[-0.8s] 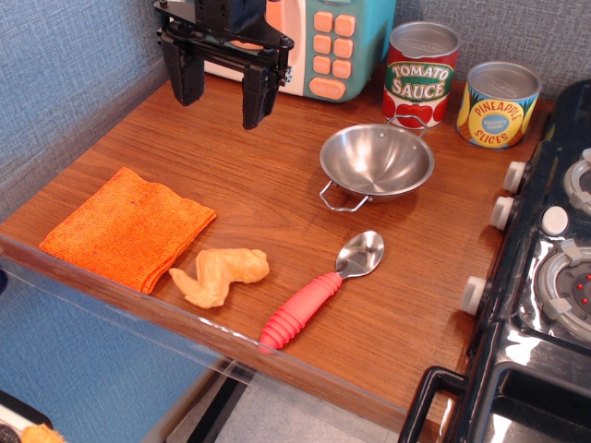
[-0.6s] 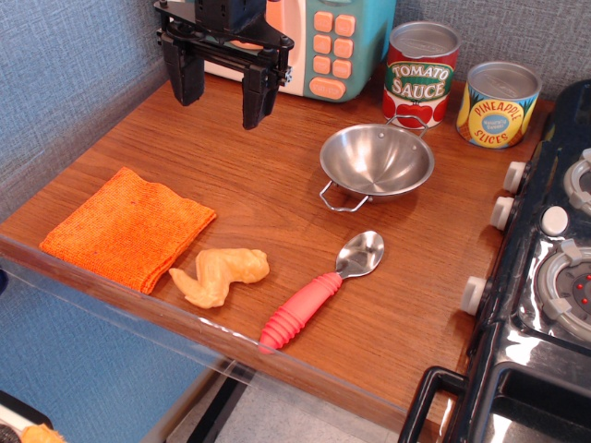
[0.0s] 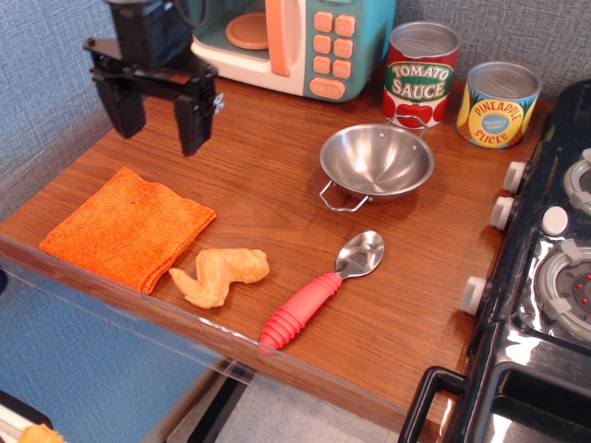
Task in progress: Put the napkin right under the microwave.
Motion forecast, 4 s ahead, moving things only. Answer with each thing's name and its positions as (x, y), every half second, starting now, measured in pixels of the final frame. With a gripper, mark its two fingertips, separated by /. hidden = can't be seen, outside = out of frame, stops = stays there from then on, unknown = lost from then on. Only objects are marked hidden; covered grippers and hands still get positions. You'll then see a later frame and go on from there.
orange cloth napkin: (129, 229) (129, 229) (129, 229) (129, 227) (148, 174) (199, 133) (220, 120) (262, 124) (271, 125)
black robot gripper: (130, 135)/(192, 153) (104, 192)/(157, 214) (100, 228)/(148, 253) (101, 226)/(146, 251) (122, 174)/(169, 189) (174, 133)/(220, 147) (196, 122)/(241, 135) (242, 86)/(291, 97) (193, 83)/(247, 96)

